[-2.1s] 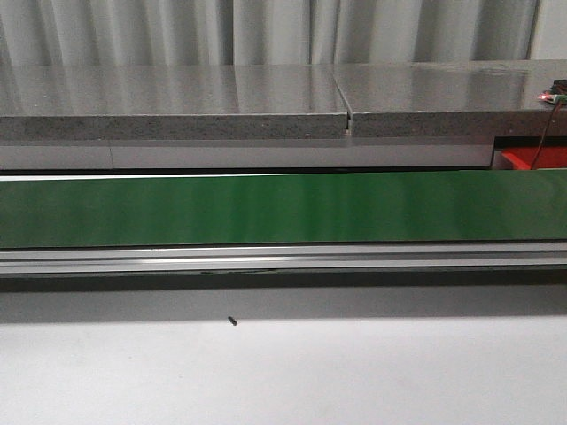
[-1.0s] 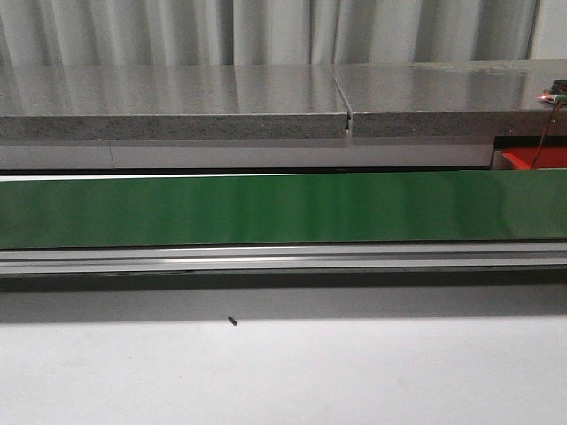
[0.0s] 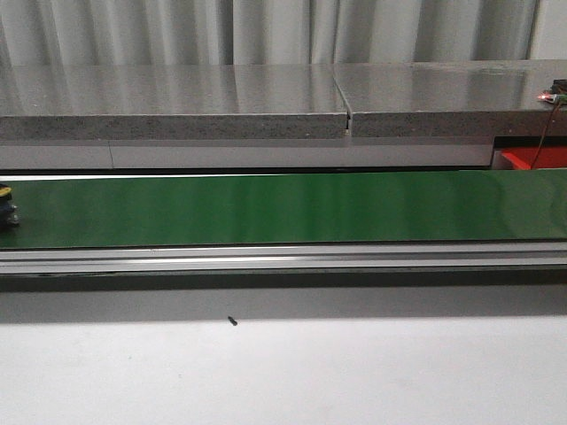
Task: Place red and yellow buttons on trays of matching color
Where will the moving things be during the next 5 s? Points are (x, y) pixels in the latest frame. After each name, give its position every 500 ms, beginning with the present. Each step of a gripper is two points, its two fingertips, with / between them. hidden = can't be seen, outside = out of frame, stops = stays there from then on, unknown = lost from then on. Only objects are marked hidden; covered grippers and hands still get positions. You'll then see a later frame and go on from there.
red mushroom push button: (0, 189) (25, 188) (52, 187) (88, 186) (124, 185) (162, 184) (200, 183) (235, 183) (267, 182) (301, 182) (338, 181)
red mushroom push button: hidden hidden hidden hidden hidden hidden hidden hidden hidden (0, 182) (25, 181)

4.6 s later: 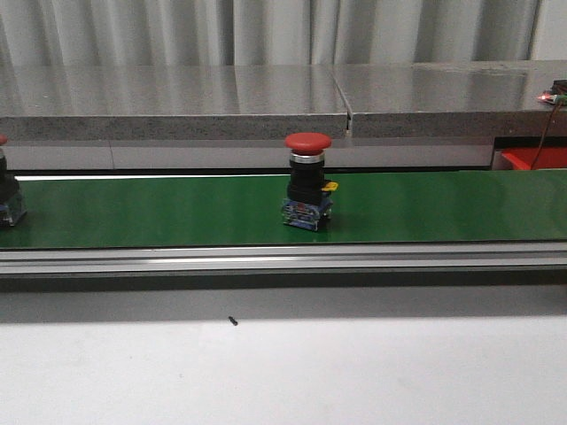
red mushroom push button: (308, 182) (346, 181) (384, 180) (422, 179) (456, 178) (492, 177) (526, 176) (536, 175) hidden hidden hidden
red mushroom push button: (0, 182) (31, 181) (63, 181) (98, 180) (132, 179) (167, 178) (200, 177) (232, 177) (265, 176) (295, 175) (326, 174)
robot's right gripper: outside outside outside outside outside (512, 67)/outside (501, 145)/outside (532, 144)/outside outside outside outside

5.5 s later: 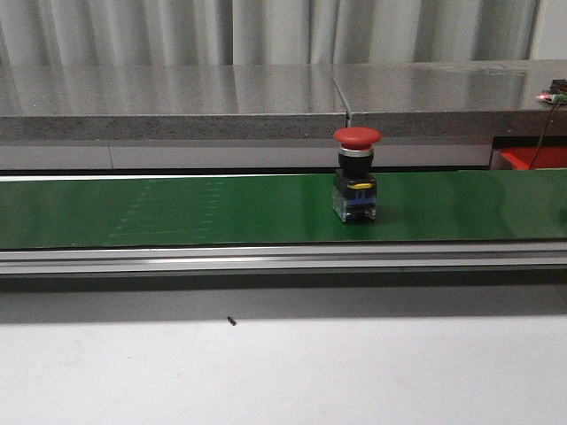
red mushroom push button: (356, 174) (389, 174) (424, 173) (459, 172) (480, 172) hidden hidden hidden hidden hidden hidden
robot's right gripper: outside outside outside (499, 59)/(558, 65) (455, 139)/(508, 138) (466, 155)/(499, 153) (561, 46)/outside outside outside outside (564, 150)/outside

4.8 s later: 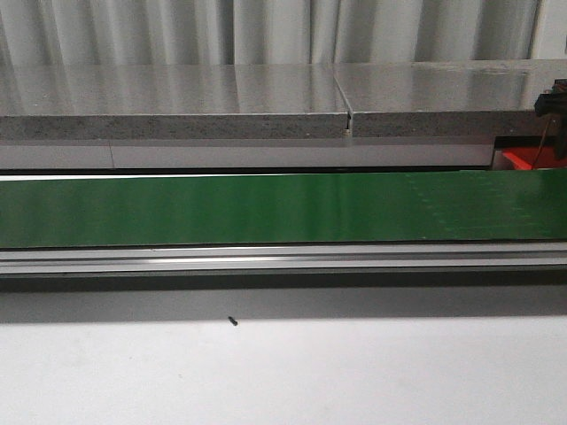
robot's right gripper: (565, 152)/outside outside outside outside outside stops

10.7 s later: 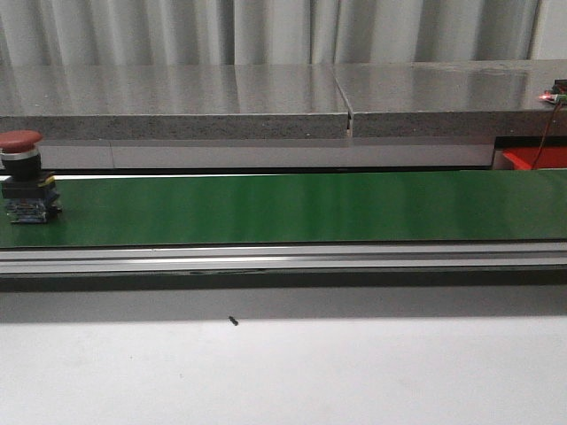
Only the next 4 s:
red mushroom push button: (27, 178) (58, 177) (89, 177) (122, 176) (157, 175) (190, 175) (221, 174) (253, 173) (284, 173)

